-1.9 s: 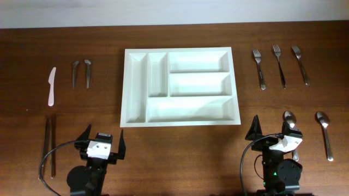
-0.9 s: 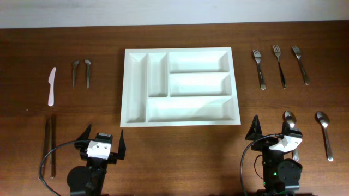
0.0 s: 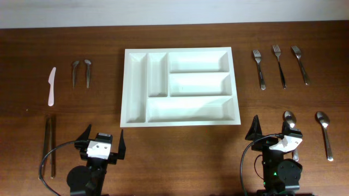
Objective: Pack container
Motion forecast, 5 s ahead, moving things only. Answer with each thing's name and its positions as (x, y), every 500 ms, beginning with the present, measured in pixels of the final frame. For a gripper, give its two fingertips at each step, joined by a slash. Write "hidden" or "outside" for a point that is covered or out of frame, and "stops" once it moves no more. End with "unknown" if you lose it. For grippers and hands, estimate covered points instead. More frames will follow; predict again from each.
robot's right gripper: (257, 117)/(283, 122) (257, 117)/(283, 122) (251, 117)/(278, 119) (274, 99)/(310, 103) (279, 53)/(316, 49) (278, 56)/(305, 56) (254, 59)/(277, 56) (250, 66)/(272, 64) (248, 72)/(269, 70) (250, 73)/(271, 70) (250, 75)/(271, 72)

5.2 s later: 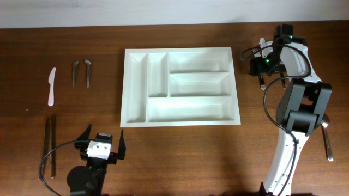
silver fork: (260, 69) (260, 69) (260, 65) (260, 61) (251, 53) (228, 47) (211, 54) (208, 59) (205, 58) (200, 64) (199, 65)
robot's right gripper: (252, 74)/(270, 71) (257, 69)/(264, 68) (260, 69)/(260, 69) (259, 67)/(259, 67) (257, 51)/(257, 51) (218, 43)/(219, 43) (214, 64)/(214, 63) (207, 60)/(207, 59) (205, 59)/(205, 58) (202, 61)/(202, 58) (204, 46)/(214, 25)

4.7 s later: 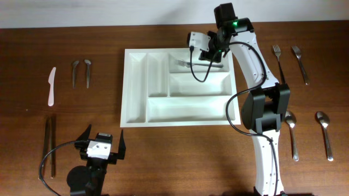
robot's right gripper: (200, 59)/(201, 51) (232, 38)/(251, 20) (283, 41)/(309, 35) (269, 53)/(291, 48) (266, 61)/(286, 55) (266, 63)/(283, 57) (270, 63)/(278, 60) (274, 61)/(276, 61) stops

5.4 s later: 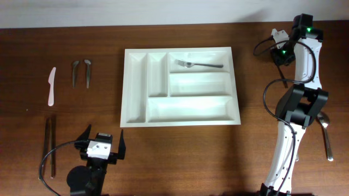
slim dark-handled fork: (278, 65) (279, 66) (279, 67) (278, 67) (283, 66) (279, 67) (252, 62) (225, 57) (204, 54) (202, 60) (198, 67)
robot's right gripper: (275, 61)/(277, 60) (271, 62)/(280, 59) (271, 60)/(281, 56) (273, 59)/(275, 58) (274, 58)/(274, 58) (271, 60)/(271, 60) (238, 40)/(238, 40) (205, 47)/(205, 47) (196, 55)/(196, 55) (194, 60)/(196, 55) (207, 53)/(221, 33)

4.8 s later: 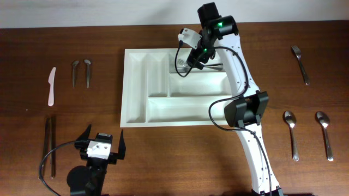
robot's right gripper: (192, 66)/(201, 46) (272, 40)/(297, 26) (293, 61)/(317, 51) (298, 67)/(321, 58) (295, 68)/(317, 61) (290, 69)/(312, 62) (291, 68)/(309, 63) (288, 67)/(306, 64) (297, 70)/(309, 68) (301, 68)/(305, 68) (301, 68)/(302, 68)

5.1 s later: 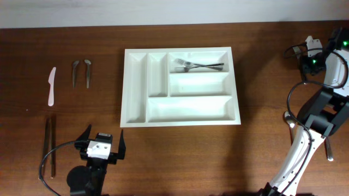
grey metal fork: (301, 65) (293, 52) (263, 40) (212, 49) (198, 58) (198, 65) (195, 67) stops
robot's right gripper: (300, 67)/(301, 67) (299, 53)/(299, 53) (260, 38)/(260, 38) (210, 53)/(210, 53) (205, 64)/(205, 63) (204, 70)/(204, 70) (203, 72)/(205, 62) (215, 47)/(230, 27) (241, 43)/(265, 32) (267, 68)/(296, 62) (280, 100)/(306, 102)

